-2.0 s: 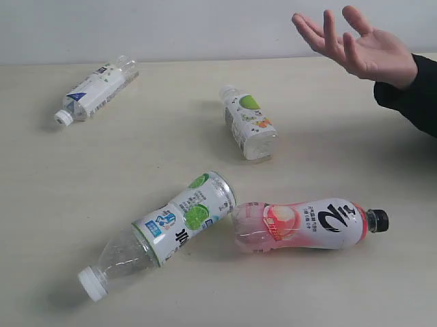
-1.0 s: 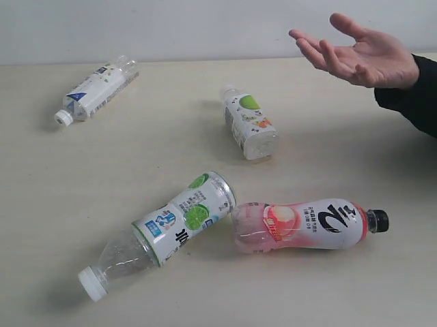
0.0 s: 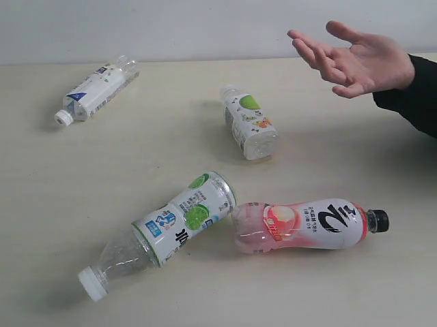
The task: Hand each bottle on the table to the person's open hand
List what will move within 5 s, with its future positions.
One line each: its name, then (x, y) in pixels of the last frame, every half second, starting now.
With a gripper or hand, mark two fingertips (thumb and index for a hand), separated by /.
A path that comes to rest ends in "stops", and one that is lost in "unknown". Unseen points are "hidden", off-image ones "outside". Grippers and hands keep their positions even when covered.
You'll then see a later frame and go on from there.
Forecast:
pink peach-label bottle with black cap: (309, 225) (309, 225) (309, 225) (309, 225) (309, 225) (309, 225) (321, 240) (350, 183) (352, 157) (354, 131) (355, 110)
person's hand: (328, 26)/(290, 33) (323, 34)/(289, 35) (323, 33)/(289, 36) (322, 34)/(287, 38) (316, 40)/(281, 48) (316, 40)/(281, 47) (316, 40)/(281, 47) (313, 42)/(279, 50) (319, 53)/(284, 66) (324, 63)/(289, 81) (328, 72)/(292, 95)
robot's right gripper: outside (347, 178)/(347, 178) (310, 250)/(304, 219) (284, 254)/(278, 200) (276, 272)/(271, 217) (275, 287)/(270, 232) (289, 295)/(285, 255) (303, 233)/(314, 193) (337, 97)/(373, 73) (299, 130)/(333, 116) (292, 138)/(326, 126)

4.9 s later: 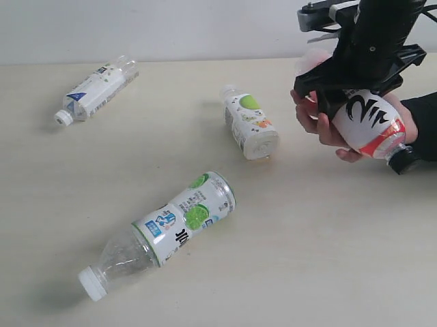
pink peach-label bottle with black cap: (355, 110) (354, 107) (348, 102) (335, 97) (320, 62) (311, 40) hidden hidden hidden hidden hidden
person's hand: (328, 72)/(293, 93) (328, 72)/(290, 102) (327, 70)/(288, 114) (324, 65)/(285, 127) (335, 48)/(296, 89) (341, 37)/(302, 66) outside outside outside outside outside
robot's right gripper: (292, 138)/(326, 126) (280, 139)/(333, 121) (303, 63)/(367, 39) (430, 130)/(431, 130) outside outside outside outside outside outside outside

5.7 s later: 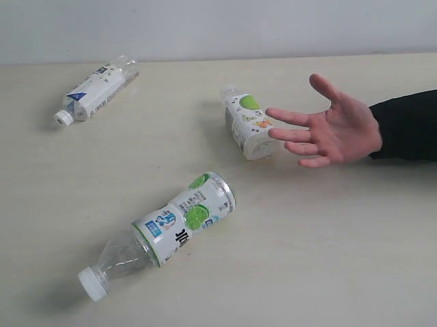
person's hand: (313, 77)/(268, 112) (318, 72)/(266, 108) (317, 72)/(266, 104) stops
robot's left gripper: outside outside outside outside outside outside outside outside (78, 139)/(101, 170) (124, 181)/(152, 229) (142, 178)/(170, 226)

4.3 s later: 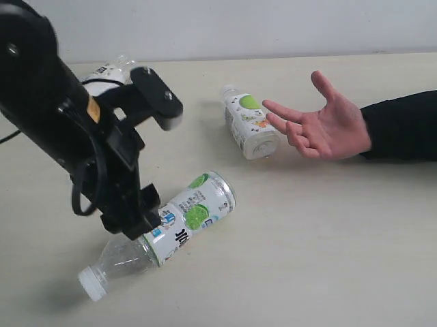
clear lime-label bottle with white cap: (163, 232) (163, 232) (169, 202) (180, 153) (190, 103) (251, 91) (328, 106) (332, 123) (333, 126) (338, 124) (333, 118)
person's hand: (315, 73)/(264, 103) (315, 73)/(264, 103) (315, 74)/(265, 104) (314, 74)/(266, 106) (314, 74)/(267, 108) (314, 75)/(267, 108) (315, 76)/(267, 108) (320, 81)/(272, 112) (322, 82)/(273, 114) (327, 85)/(274, 124) (325, 80)/(275, 122)
robot's left gripper: (107, 167)/(134, 206) (141, 175)/(170, 224) (147, 187)/(174, 234) (150, 195)/(168, 227) (142, 90)/(152, 130) (212, 54)/(195, 95) (294, 61)/(263, 88) (299, 89)/(269, 111) (300, 87)/(268, 113) (308, 71)/(270, 103) (298, 51)/(261, 88)

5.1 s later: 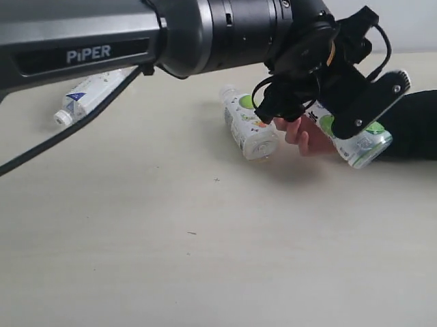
clear lime-label bottle with white cap: (332, 117) (334, 86) hidden hidden hidden hidden hidden hidden hidden hidden hidden
person's hand: (324, 78)/(275, 121) (326, 42)/(290, 92) outside outside outside outside outside outside outside (332, 13)/(279, 36) (324, 38)/(271, 62)
robot's left gripper: (296, 40)/(262, 82) (249, 12)/(246, 69) (195, 54)/(196, 55) (177, 58)/(178, 59) (115, 88)/(116, 88) (65, 134)/(66, 135) (78, 166)/(79, 167) (82, 171)/(83, 172) (83, 173)/(83, 174) (52, 140)/(53, 140) outside

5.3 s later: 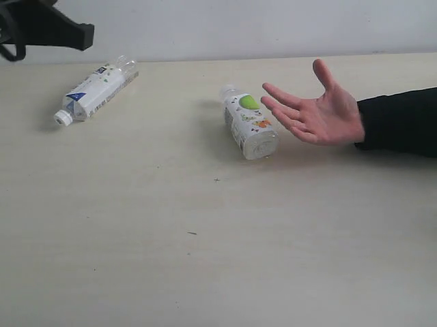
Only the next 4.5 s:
clear bottle with white and blue label: (98, 90) (98, 90) (98, 90) (98, 90) (98, 90) (98, 90) (98, 90) (89, 59) (161, 50) (264, 78)
person's hand: (318, 61)/(264, 85) (317, 67)/(262, 94) stops
robot's left gripper: outside (16, 1)/(16, 1) (52, 5)/(53, 5) (78, 47)/(80, 48) (56, 44)/(89, 56) (50, 61)/(93, 73) (54, 85)/(88, 97) (36, 48)/(71, 63) (128, 32)/(144, 64) (245, 44)/(221, 81)

